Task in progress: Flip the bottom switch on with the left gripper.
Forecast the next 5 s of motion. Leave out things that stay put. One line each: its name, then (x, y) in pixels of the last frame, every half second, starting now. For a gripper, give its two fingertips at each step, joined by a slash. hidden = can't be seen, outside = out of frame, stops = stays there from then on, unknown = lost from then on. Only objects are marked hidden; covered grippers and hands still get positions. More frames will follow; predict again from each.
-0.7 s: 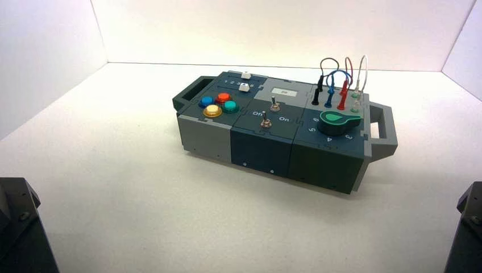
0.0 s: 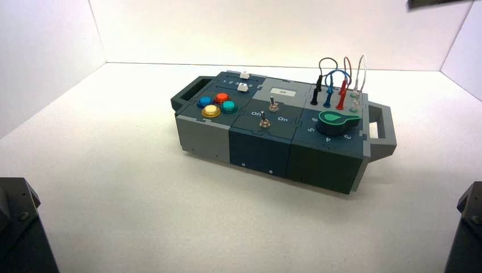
robot's left gripper: outside outside outside outside outside outside (219, 51)/(219, 51) (244, 89)/(244, 89) (250, 106)/(250, 106) (247, 117)/(247, 117) (253, 111)/(253, 111)
robot's right gripper: outside (356, 57)/(356, 57) (340, 84)/(340, 84) (344, 96)/(344, 96) (339, 110)/(339, 110) stops

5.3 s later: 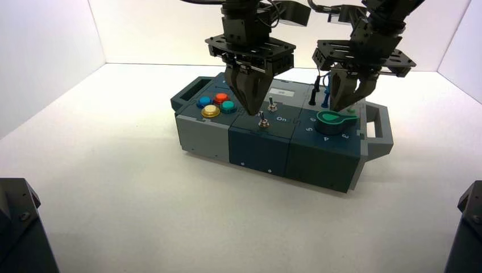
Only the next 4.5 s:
robot's left gripper: (255, 109)/(255, 109) (255, 110)/(255, 110) (257, 108)/(257, 108) (258, 109)/(258, 109) (264, 104)/(264, 104) (265, 105)/(265, 105) (270, 109)/(270, 109) (272, 108)/(272, 108) (261, 85)/(261, 85) (242, 94)/(242, 94)

